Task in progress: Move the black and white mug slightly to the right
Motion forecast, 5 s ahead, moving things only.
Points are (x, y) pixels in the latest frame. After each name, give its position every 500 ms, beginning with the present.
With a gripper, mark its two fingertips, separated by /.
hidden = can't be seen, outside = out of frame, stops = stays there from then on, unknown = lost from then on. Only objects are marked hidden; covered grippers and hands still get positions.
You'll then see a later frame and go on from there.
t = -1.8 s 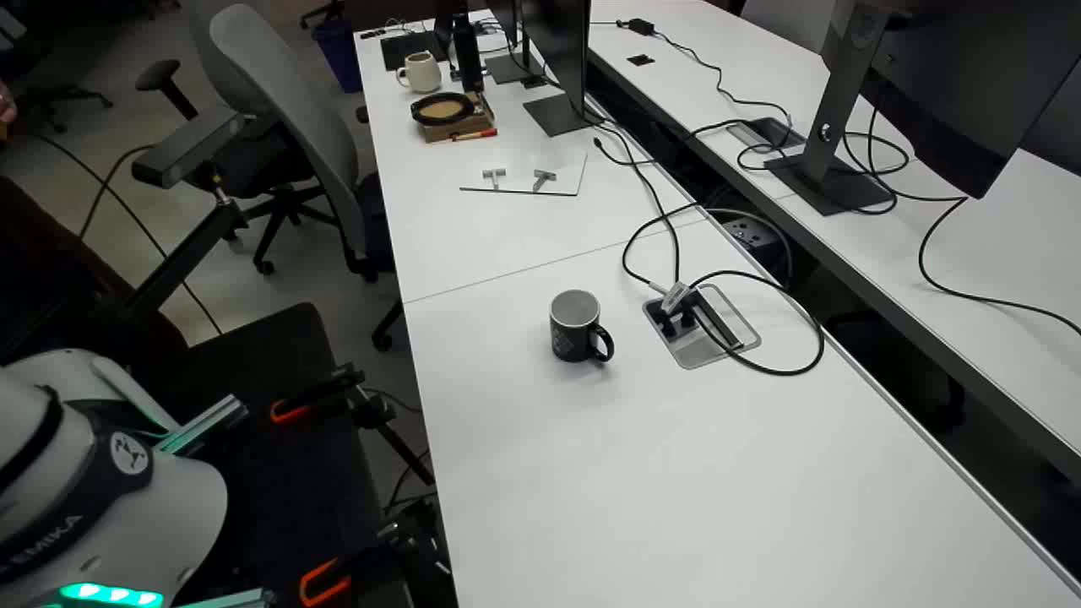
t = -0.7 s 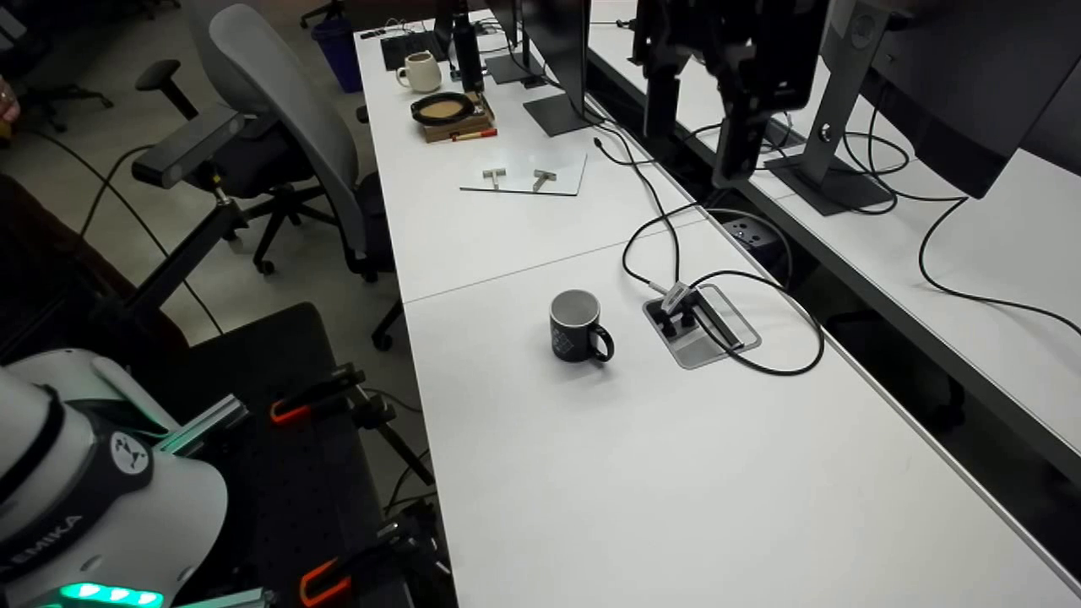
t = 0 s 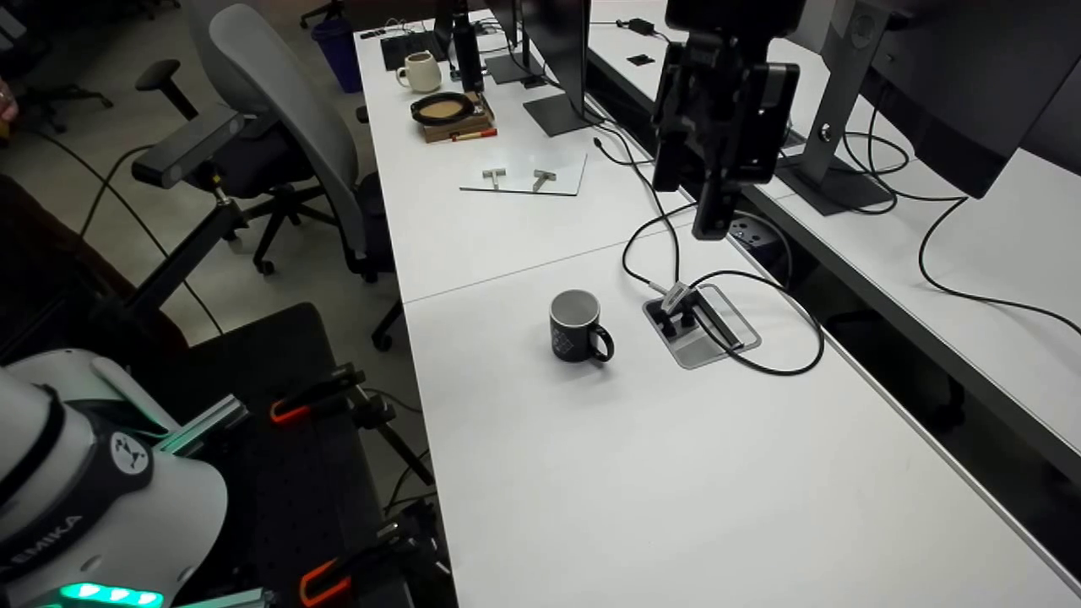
gripper: (716, 240)/(673, 196) (693, 245)/(666, 203) (652, 252)/(660, 217) (623, 302)/(644, 273) (626, 299)/(647, 270) (612, 319)/(632, 286) (589, 336)/(610, 303) (591, 339)/(613, 307) (585, 332)/(613, 302) (575, 344)/(608, 316) (584, 358)/(619, 331)

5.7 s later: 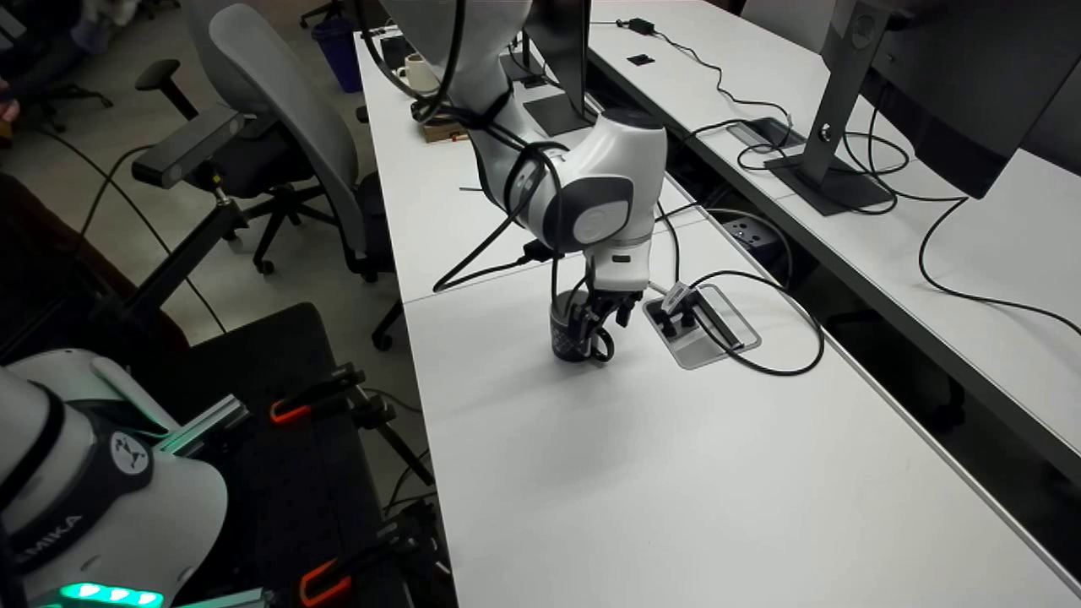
black and white mug: (579, 328) (582, 326) (584, 324) (586, 326) (589, 327) (595, 338) (602, 352) (611, 369) (618, 398) (622, 414) (622, 416)
gripper: (587, 353)/(622, 326) (590, 348)/(617, 327) (601, 345)/(607, 340) (602, 345)/(605, 343) (604, 349)/(607, 347) (611, 363)/(615, 361) (620, 382)/(624, 380) (628, 400)/(632, 398) (638, 431)/(642, 429) (635, 448)/(640, 446) (628, 447)/(633, 446)

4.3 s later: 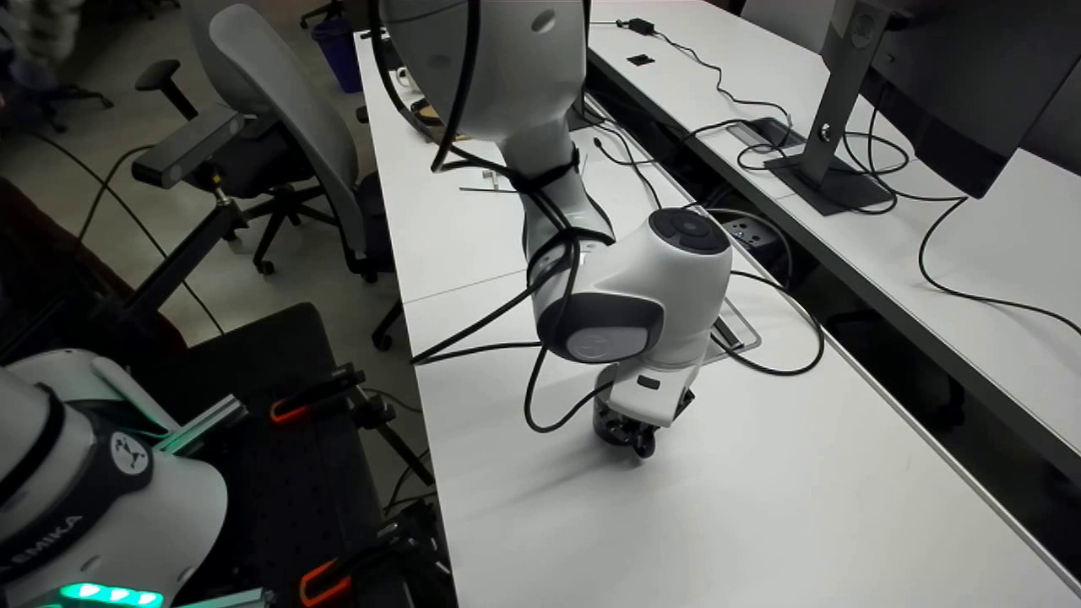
black and white mug: (622, 414) (622, 415) (622, 416) (619, 423) (610, 442) (602, 460) (596, 466) stops
gripper: (638, 443)/(643, 441) (631, 448)/(635, 447) (626, 450)/(631, 450) (618, 457)/(623, 458) (605, 477)/(610, 478) (588, 499)/(593, 500) (578, 509)/(583, 511) (566, 504)/(589, 513) (548, 493)/(606, 515) (548, 482)/(613, 503) (544, 476)/(614, 488)

